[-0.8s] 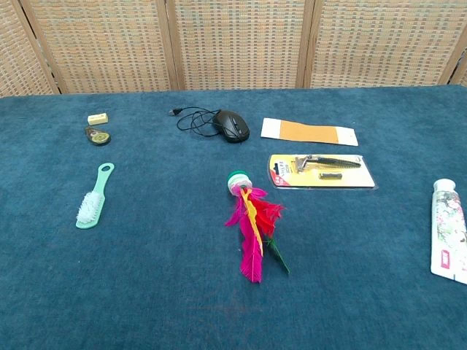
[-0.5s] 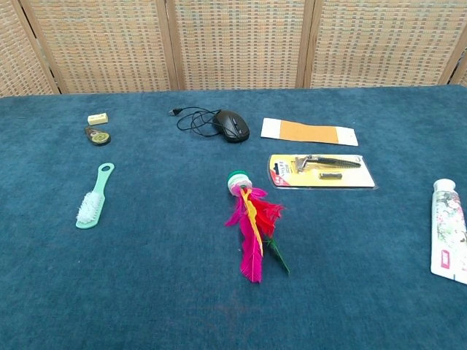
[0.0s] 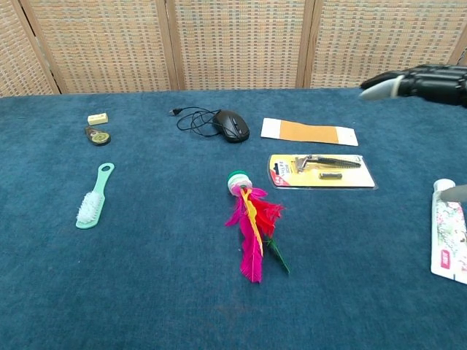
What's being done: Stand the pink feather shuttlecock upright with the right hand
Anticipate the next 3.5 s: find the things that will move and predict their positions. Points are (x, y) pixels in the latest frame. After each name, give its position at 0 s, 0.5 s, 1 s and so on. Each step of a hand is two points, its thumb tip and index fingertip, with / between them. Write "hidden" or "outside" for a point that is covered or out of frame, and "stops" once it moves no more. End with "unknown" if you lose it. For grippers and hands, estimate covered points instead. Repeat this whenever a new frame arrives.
pink feather shuttlecock: (252, 218) (252, 218) (252, 218) (256, 217) (258, 212) (246, 199) (251, 192) (249, 189)
right robot hand: (441, 195)/(360, 96) (362, 222)/(283, 165) (305, 238)/(236, 211) (287, 233)/(250, 220) (272, 210)/(267, 208) (249, 168)/(244, 165) (272, 160)/(269, 158) (276, 164)/(225, 79)

